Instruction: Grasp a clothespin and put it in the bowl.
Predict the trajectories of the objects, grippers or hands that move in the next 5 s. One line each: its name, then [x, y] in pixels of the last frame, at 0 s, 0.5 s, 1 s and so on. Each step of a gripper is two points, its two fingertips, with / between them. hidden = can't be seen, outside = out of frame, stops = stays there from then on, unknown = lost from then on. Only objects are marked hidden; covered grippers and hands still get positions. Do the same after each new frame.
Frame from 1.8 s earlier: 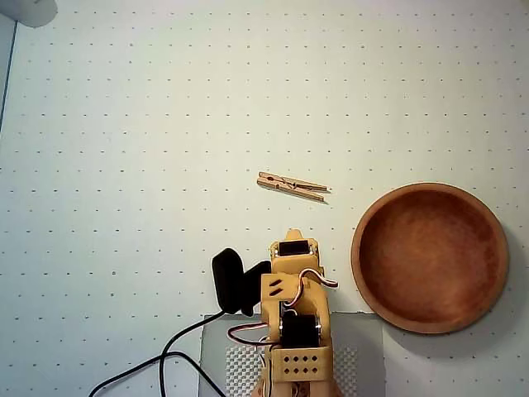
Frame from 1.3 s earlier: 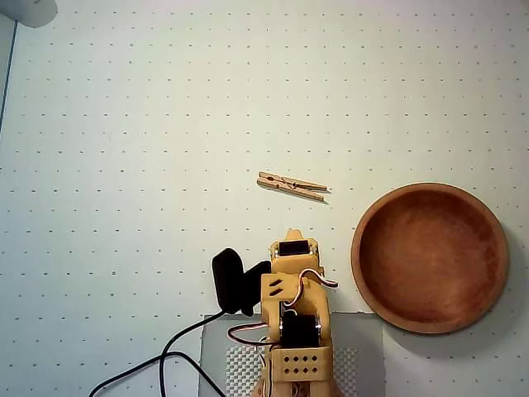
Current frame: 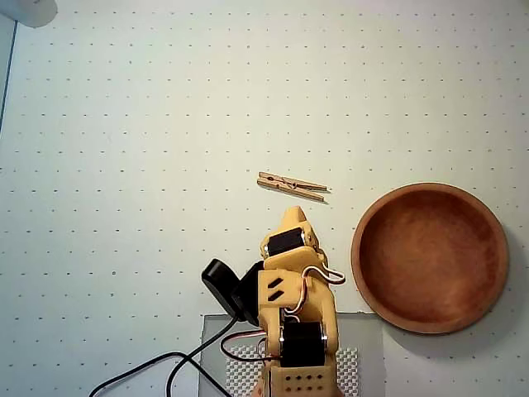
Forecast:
gripper: [296, 206]/[296, 206] [298, 175]/[298, 175] [297, 201]/[297, 201] [285, 221]/[285, 221] [280, 199]/[280, 199] [268, 201]/[268, 201] [246, 196]/[246, 196] [220, 179]/[220, 179] [230, 175]/[230, 175] [259, 167]/[259, 167] [292, 159]/[292, 159]

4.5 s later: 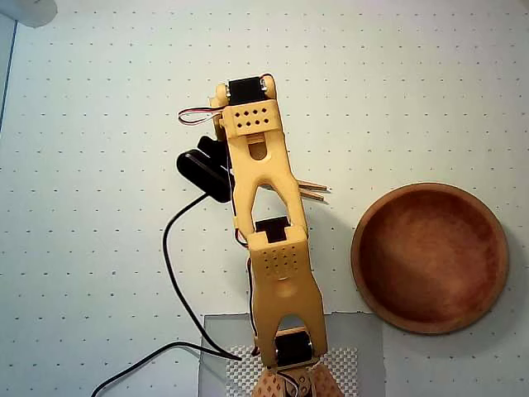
gripper: [259, 167]/[259, 167] [292, 159]/[292, 159] [305, 157]/[305, 157] [291, 156]/[280, 166] [282, 156]/[259, 191] [281, 167]/[263, 202] [294, 176]/[274, 209] [302, 178]/[281, 210] [313, 179]/[291, 210] [323, 174]/[302, 206] [319, 171]/[304, 206]

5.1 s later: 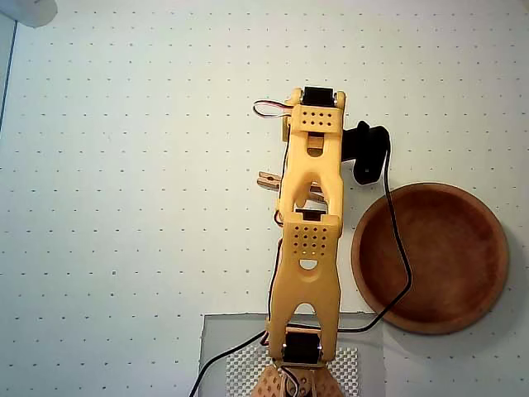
wooden clothespin: [292, 186] [295, 174] [291, 163] [268, 145] [248, 122] [322, 123] [378, 159] [411, 185] hidden hidden hidden
gripper: [313, 170]/[299, 205] [311, 170]/[306, 178] [310, 170]/[305, 178] [286, 138]/[281, 148] [261, 123]/[253, 133] [325, 127]/[311, 128] [385, 178]/[373, 174] [415, 199]/[404, 194] [409, 225]/[398, 219] [428, 237]/[418, 230] [441, 260]/[432, 252]

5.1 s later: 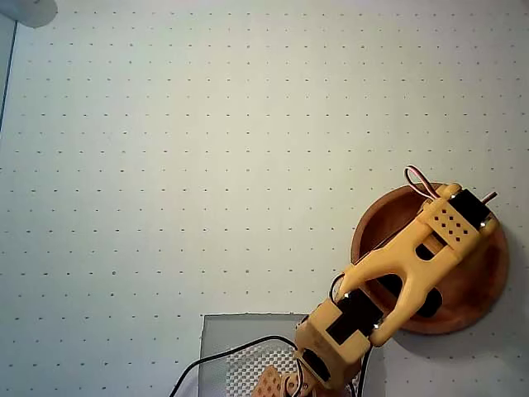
gripper: [438, 262]/[429, 254] [427, 274]/[419, 266] [426, 276]/[405, 257] [435, 233]/[432, 231] [363, 150]/[363, 150] [311, 117]/[311, 117] [308, 154]/[308, 154] [306, 169]/[306, 169] [301, 192]/[301, 192] [301, 211]/[301, 211] [300, 233]/[300, 232]

